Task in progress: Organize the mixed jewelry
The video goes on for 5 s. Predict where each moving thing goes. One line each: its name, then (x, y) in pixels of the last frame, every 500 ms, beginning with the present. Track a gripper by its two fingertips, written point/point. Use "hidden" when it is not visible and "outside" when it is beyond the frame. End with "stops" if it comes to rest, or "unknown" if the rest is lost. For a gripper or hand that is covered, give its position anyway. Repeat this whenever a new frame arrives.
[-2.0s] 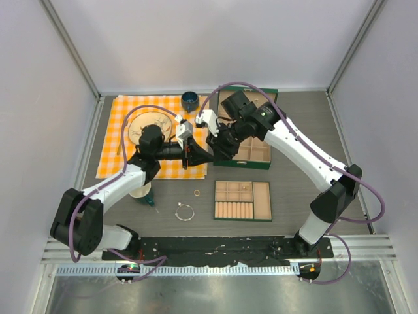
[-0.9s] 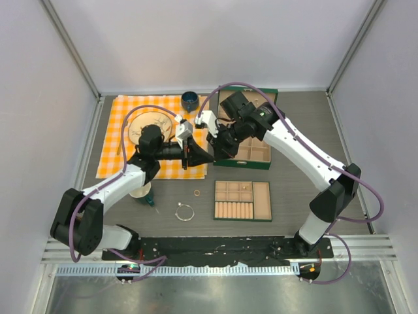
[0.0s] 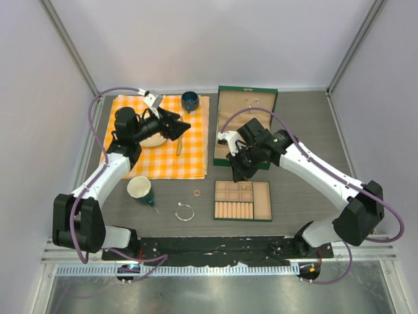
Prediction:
green jewelry tray with beige compartments: (243, 201) (243, 201) (243, 201) (243, 201) (243, 201) (243, 201) (243, 201) (243, 200) (248, 197) (253, 192) (258, 189)
robot's left gripper: (180, 116)/(190, 124) (166, 117)/(180, 122) (161, 117)/(177, 122) (175, 129)/(188, 138) (210, 165)/(215, 179) (219, 167)/(222, 181) (222, 168)/(225, 181) (224, 176)/(225, 184) (228, 179)/(228, 180) (233, 176)/(234, 177) (239, 172)/(239, 173)
robot's right gripper: (235, 180)/(235, 180) (240, 189)/(240, 189) (236, 193)/(236, 193) (249, 180)/(250, 180) (257, 162)/(257, 162) (261, 161)/(261, 161) (261, 162)/(261, 162) (262, 161)/(262, 161) (263, 161)/(263, 161) (266, 162)/(266, 162) (267, 163)/(267, 163)

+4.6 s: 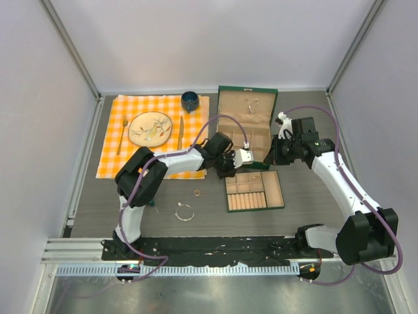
robot's left gripper: (234, 175)/(234, 176) (240, 172)/(240, 173) (241, 171)/(241, 173) (238, 163)/(240, 171) (216, 139)/(222, 151) (203, 130)/(212, 143) (192, 124)/(204, 136) stops
robot's right gripper: (266, 162)/(266, 162) (267, 164)/(267, 164) (268, 165)/(268, 165) (268, 165)/(268, 165) (262, 171)/(262, 171) (247, 184)/(247, 184) (242, 192)/(242, 192) stops

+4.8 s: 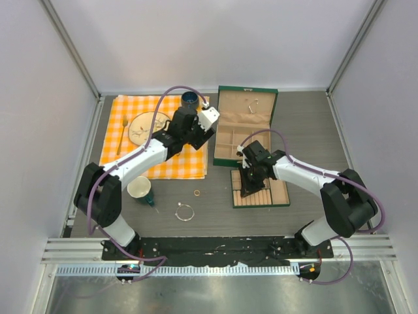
robot's left gripper: (192, 126)/(203, 138) (192, 127)/(203, 139) (192, 129)/(202, 141) (191, 130)/(202, 142) (191, 131)/(202, 143) (191, 134)/(201, 147) (189, 164)/(195, 177) (188, 176)/(194, 187) (191, 179)/(198, 190) stops
robot's right gripper: (243, 195)/(243, 195) (243, 196)/(243, 196) (242, 196)/(242, 196) (241, 196)/(242, 196) (239, 196)/(244, 195) (243, 177)/(248, 177) (247, 153)/(250, 152) (247, 148)/(250, 148) stops

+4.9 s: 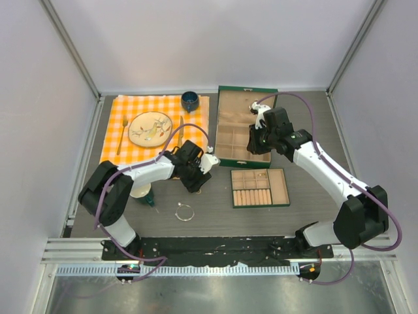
small gold ring: (198, 191) (199, 191) (199, 191) (198, 190) (196, 190) (196, 185) (200, 165) (204, 146) (206, 137) stops
robot's left gripper: (193, 181)/(198, 190) (194, 181)/(199, 189) (195, 182)/(200, 190) (195, 183)/(199, 189) (196, 184)/(199, 188) (197, 187)/(198, 187) (200, 155)/(200, 155) (202, 134)/(203, 135) stops
robot's right gripper: (248, 149)/(250, 148) (248, 149)/(250, 148) (248, 149)/(251, 149) (249, 149)/(251, 148) (250, 149)/(252, 149) (251, 149)/(253, 148) (247, 139)/(250, 138) (222, 130)/(225, 130) (208, 132)/(211, 132) stops

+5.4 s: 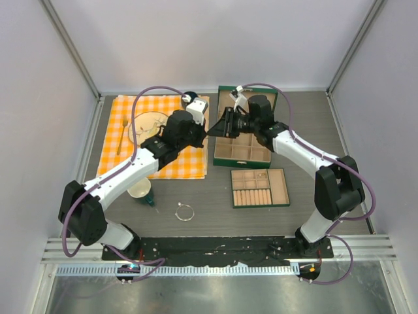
small gold ring: (206, 136) (206, 136) (205, 136) hidden (215, 130) (212, 123) (211, 120) (210, 120) (210, 120) (211, 120) (214, 124)
robot's left gripper: (205, 133)/(206, 133) (205, 133)/(206, 133) (205, 134)/(205, 134) (201, 131)/(212, 135) (190, 116)/(198, 119) (202, 115)/(204, 118) (207, 118)/(208, 120) (210, 120)/(210, 122) stops
robot's right gripper: (207, 134)/(209, 134) (208, 135)/(209, 135) (207, 136)/(208, 136) (210, 139)/(210, 139) (219, 132)/(219, 132) (214, 120)/(214, 120) (213, 118)/(213, 118) (213, 120)/(213, 120) (213, 119)/(213, 119) (213, 120)/(213, 119) (214, 120)/(216, 119)

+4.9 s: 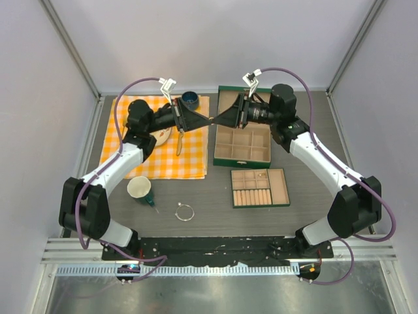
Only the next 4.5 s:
green jewelry tray with beige compartments: (260, 188) (260, 188) (260, 188) (260, 188) (259, 190) (258, 194) (256, 198) (248, 196) (239, 193) (233, 191)
small gold ring: (212, 121) (223, 135) hidden hidden hidden hidden hidden hidden hidden hidden
tiny thin ring: (239, 194) (239, 194) (239, 194) (239, 194) (239, 197) (240, 204) (240, 212) (232, 210) (222, 205) (214, 202)
robot's left gripper: (211, 120)/(211, 121) (218, 133)/(219, 133) (240, 168)/(241, 168) (239, 178)/(241, 179) (239, 179)/(241, 180) (239, 180)/(240, 181) (238, 187)/(239, 188) (234, 188)/(236, 188) (231, 185)/(233, 186) (226, 181)/(228, 181)
robot's right gripper: (212, 121)/(214, 120) (235, 100)/(238, 99) (270, 116)/(277, 114) (287, 172)/(295, 169) (284, 185)/(290, 182) (284, 185)/(287, 184) (277, 183)/(280, 182) (269, 181)/(270, 180) (262, 182)/(263, 181) (256, 183)/(257, 183)

